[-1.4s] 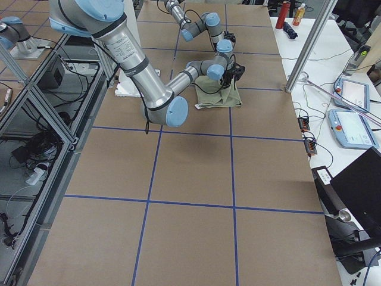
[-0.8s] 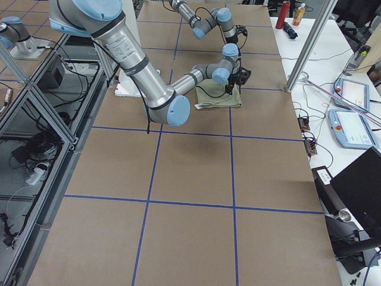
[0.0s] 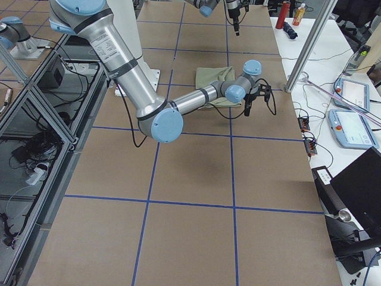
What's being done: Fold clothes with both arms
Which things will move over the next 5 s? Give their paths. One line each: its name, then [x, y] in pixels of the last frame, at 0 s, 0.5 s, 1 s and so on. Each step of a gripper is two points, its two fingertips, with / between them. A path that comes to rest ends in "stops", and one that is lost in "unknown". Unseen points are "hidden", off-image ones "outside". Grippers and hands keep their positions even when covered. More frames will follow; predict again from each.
robot's left gripper: [238, 33]/[238, 39] [238, 7]/[234, 15] outside/[224, 4] outside/[217, 5] outside/[213, 3] outside stops
robot's right gripper: [248, 100]/[245, 112] [249, 139]/[252, 154] [230, 174]/[234, 192] [222, 179]/[226, 199] [221, 180]/[223, 199] [220, 181]/[221, 201] [213, 173]/[212, 193] [207, 180]/[209, 200] stops

